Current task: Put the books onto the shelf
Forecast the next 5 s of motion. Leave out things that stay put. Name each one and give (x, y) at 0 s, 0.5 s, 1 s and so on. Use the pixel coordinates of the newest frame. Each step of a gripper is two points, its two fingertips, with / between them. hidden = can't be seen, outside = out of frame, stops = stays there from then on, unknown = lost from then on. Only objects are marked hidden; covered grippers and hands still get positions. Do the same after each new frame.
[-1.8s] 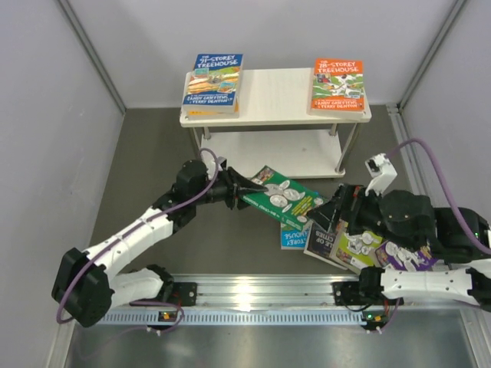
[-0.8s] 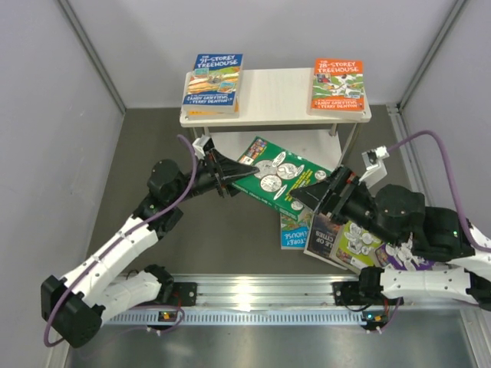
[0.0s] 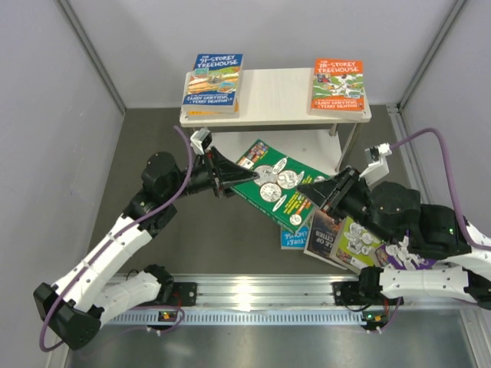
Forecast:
green Treehouse book: (281, 186) (296, 191) (284, 206) (276, 215) (275, 217) (272, 224) (272, 210) (276, 184) (279, 169) (284, 148) (289, 156)
robot's left gripper: (258, 179)/(258, 174) (211, 160)/(232, 159) (208, 172)/(233, 183) (250, 198)/(266, 223) (263, 219)/(275, 249) (271, 228)/(273, 233) (262, 216)/(265, 223) (259, 163)/(265, 169) (267, 159)/(272, 161) (269, 141)/(270, 141) (277, 151)/(277, 150)
robot's right gripper: (300, 187)/(302, 188) (317, 189)/(319, 190) (299, 195)/(302, 197) (288, 208)/(291, 210) (289, 208)/(291, 210) (290, 214)/(292, 217) (304, 177)/(327, 195) (312, 167)/(323, 175) (300, 158)/(309, 157) (299, 162)/(308, 156) (299, 162)/(300, 160)

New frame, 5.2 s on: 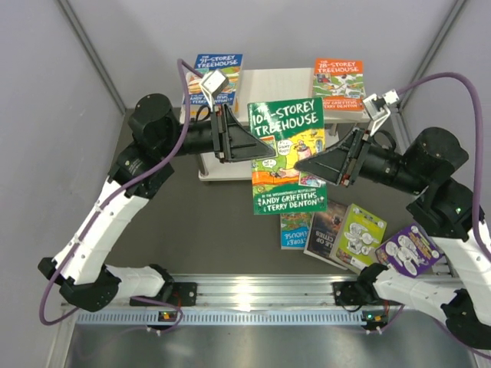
green Treehouse book: (288, 156) (281, 159) (271, 146) (246, 111) (216, 71) (213, 54) (211, 62) (213, 68) (216, 71) stops
robot's left gripper: (273, 150)/(273, 149) (267, 155)/(268, 155) (260, 150)/(263, 150) (181, 154)/(205, 152) (165, 182)/(188, 175) (164, 180)/(188, 173) (166, 181)/(191, 174) (163, 183)/(187, 176) (164, 184)/(187, 176) (164, 184)/(187, 176) (184, 182)/(210, 177)
robot's right gripper: (297, 163)/(299, 160) (290, 166)/(293, 165) (285, 160)/(287, 159) (240, 79)/(242, 80) (215, 70)/(217, 73) (220, 59)/(222, 61) (220, 60)/(224, 64) (222, 69)/(227, 75) (224, 63)/(239, 74) (233, 69)/(253, 76) (285, 85)/(309, 88)

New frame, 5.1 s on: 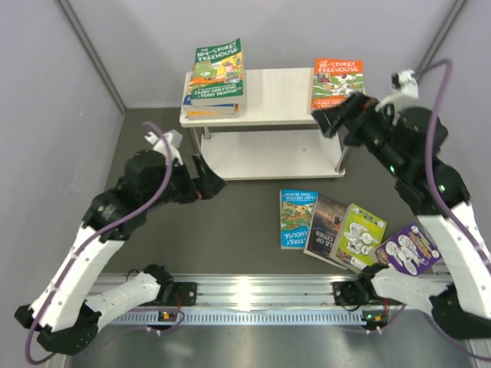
dark Tale of Two Cities book: (329, 232) (330, 233) (330, 233) (328, 233) (323, 229) (314, 216) (301, 166) (306, 135) (325, 206) (312, 311) (321, 304)
purple book: (408, 255) (408, 255) (408, 255) (410, 255) (415, 256) (418, 257) stops
robot's left gripper: (201, 188)/(226, 183) (249, 218)/(272, 218) (250, 220)/(271, 219) (232, 223)/(253, 223) (221, 228)/(244, 228) (226, 229)/(249, 229) (229, 226)/(252, 225) (262, 180)/(273, 173) (287, 152)/(280, 137) (264, 181)/(266, 170) (247, 229)/(264, 225)
robot's right gripper: (315, 111)/(341, 117) (315, 217)/(343, 223) (303, 236)/(332, 240) (306, 246)/(330, 244) (324, 248)/(327, 248) (298, 221)/(300, 221) (312, 146)/(314, 146) (309, 133)/(310, 133) (348, 111)/(348, 111) (309, 165)/(325, 175) (303, 258)/(333, 261)

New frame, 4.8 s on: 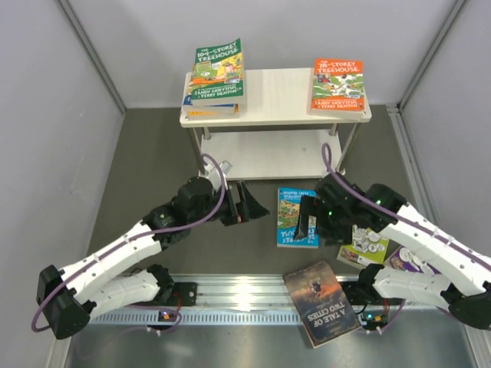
dark Tale of Two Cities book: (321, 304) (321, 304) (321, 305) (302, 304) (287, 296) (287, 296) (282, 299) (288, 308) (292, 291) (291, 263) (287, 240)
robot's left gripper: (252, 216)/(270, 212) (247, 246)/(266, 246) (244, 253)/(263, 253) (241, 253)/(261, 253) (245, 248)/(264, 247) (246, 263)/(266, 263) (244, 295)/(265, 292) (255, 294)/(274, 287) (252, 250)/(271, 247) (283, 213)/(309, 220) (272, 247)/(297, 268)
robot's right gripper: (296, 237)/(325, 242) (311, 284)/(341, 286) (311, 287)/(338, 291) (305, 292)/(312, 293) (297, 257)/(297, 257) (295, 269)/(320, 273) (275, 271)/(293, 277) (286, 282)/(289, 283) (291, 255)/(294, 256) (294, 231)/(298, 233) (298, 217)/(302, 219)

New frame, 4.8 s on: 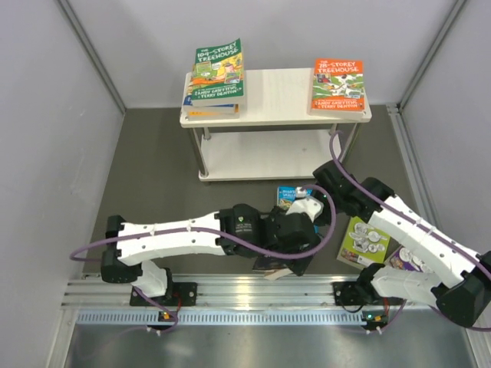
dark Tale of Two Cities book: (284, 245) (293, 228) (302, 211) (333, 178) (357, 65) (345, 68) (342, 79) (339, 83) (335, 85) stops
robot's left gripper: (279, 243)/(305, 262) (281, 250)/(290, 257) (271, 253)/(276, 258) (305, 193)/(310, 195) (344, 77)/(346, 74) (331, 81)/(334, 77) (325, 92)/(333, 82) (318, 92)/(332, 76) (306, 101)/(329, 86) (301, 99)/(330, 91) (302, 98)/(336, 97)
robot's right gripper: (299, 218)/(302, 220) (298, 217)/(301, 219) (304, 185)/(323, 204) (403, 187)/(404, 206) (383, 193)/(392, 212) (386, 198)/(395, 217) (388, 200)/(397, 219) (391, 203)/(400, 221) (389, 204)/(398, 223) (388, 205)/(397, 224) (383, 208)/(394, 227)

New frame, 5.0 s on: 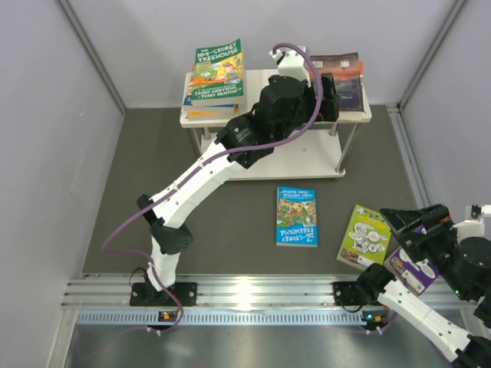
light blue Treehouse book: (297, 216) (297, 216) (297, 216) (297, 216) (293, 210) (291, 211) (294, 214) (300, 214) (310, 221) (314, 227) (316, 225)
robot's left gripper: (303, 97)/(337, 97) (302, 127)/(338, 140) (245, 223)/(271, 233) (252, 216)/(277, 218) (274, 219)/(295, 218) (289, 229)/(294, 228) (294, 228)/(298, 227) (297, 230)/(301, 229) (255, 215)/(276, 222) (284, 236)/(303, 254) (304, 247)/(320, 267)
robot's right gripper: (382, 209)/(393, 227) (361, 204)/(380, 219) (309, 230)/(334, 241) (303, 216)/(325, 229) (291, 209)/(305, 222) (296, 220)/(306, 228) (297, 204)/(310, 216) (307, 204)/(309, 207) (317, 214)/(320, 217) (323, 221)/(326, 224) (324, 221)/(328, 224)

